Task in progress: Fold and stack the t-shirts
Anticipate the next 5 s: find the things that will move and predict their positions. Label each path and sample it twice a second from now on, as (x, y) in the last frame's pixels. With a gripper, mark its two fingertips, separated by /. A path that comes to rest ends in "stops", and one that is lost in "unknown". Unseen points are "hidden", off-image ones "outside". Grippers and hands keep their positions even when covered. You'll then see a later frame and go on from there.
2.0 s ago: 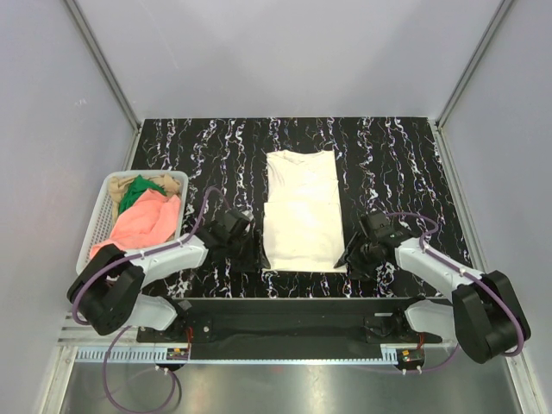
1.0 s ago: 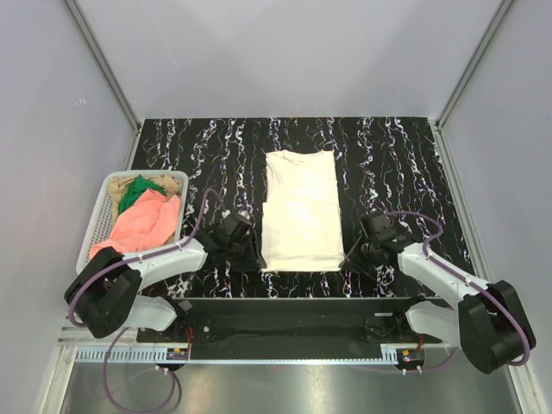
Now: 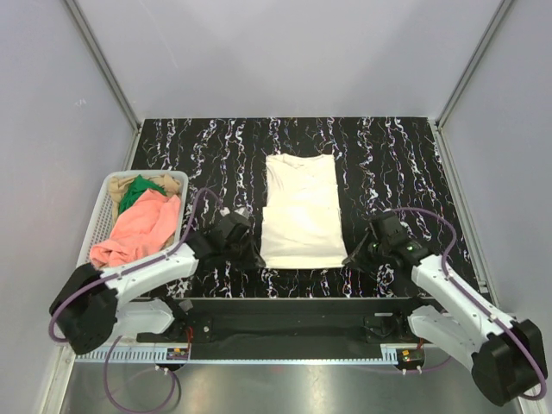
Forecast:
cream t-shirt: (303, 212) (303, 201) (301, 186) (301, 178) (312, 174) (315, 173) (317, 173) (320, 177) (320, 178) (320, 175) (322, 172)
robot's left gripper: (264, 263)/(264, 263) (265, 219)/(265, 219) (267, 158)/(267, 158) (269, 146)/(270, 146) (274, 138)/(279, 136) (263, 174)/(269, 171) (274, 178)/(279, 176) (275, 179)/(281, 177) (269, 170)/(277, 167) (259, 185)/(268, 182) (264, 177)/(273, 174)
robot's right gripper: (345, 263)/(345, 263) (347, 227)/(347, 227) (348, 164)/(348, 164) (341, 155)/(341, 155) (351, 155)/(351, 155) (353, 161)/(353, 161) (353, 148)/(353, 148) (363, 168)/(363, 168) (357, 162)/(369, 172) (361, 166)/(361, 166) (358, 151)/(365, 156)

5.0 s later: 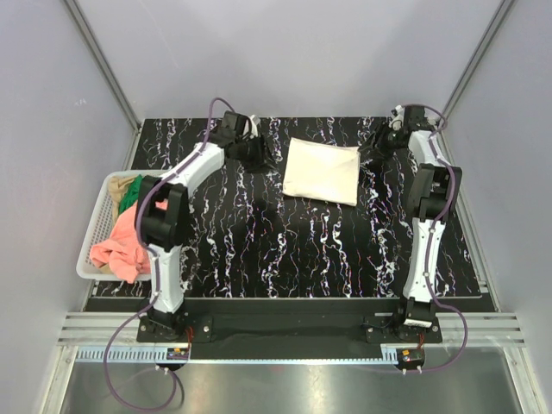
cream t-shirt: (322, 172) (322, 172) (323, 172) (346, 165) (376, 159) (389, 157) stops
robot's left gripper: (269, 171)/(278, 168) (288, 158)/(295, 155) (289, 159)/(296, 156) (271, 137)/(280, 134) (284, 174)/(294, 172) (288, 180)/(298, 179) (283, 181)/(293, 182) (276, 189)/(286, 190) stops
robot's right gripper: (359, 151)/(367, 157) (354, 166)/(362, 173) (359, 176)/(359, 176) (382, 160)/(382, 160) (410, 156)/(410, 156) (428, 153)/(428, 153) (425, 159)/(429, 163) (388, 157)/(388, 157) (374, 170)/(374, 171) (373, 172)/(373, 172) (368, 179)/(368, 179)

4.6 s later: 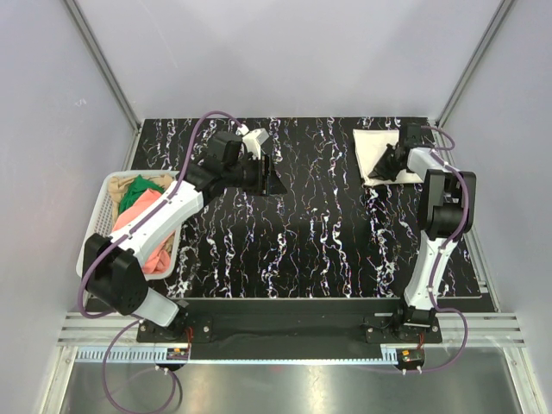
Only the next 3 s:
cream t-shirt: (392, 157) (391, 157) (391, 158) (392, 157) (400, 155) (411, 151) (411, 151)
robot's left gripper: (276, 191)/(287, 191) (277, 192)/(287, 192) (276, 191)/(287, 192) (276, 194)/(287, 194) (277, 196)/(288, 197) (276, 195)/(287, 196) (237, 161)/(263, 167)
robot's right gripper: (370, 177)/(370, 177) (368, 176)/(369, 177) (358, 160)/(362, 161) (358, 171)/(360, 171) (367, 165)/(368, 165) (373, 163)/(374, 163) (339, 163)/(364, 170)

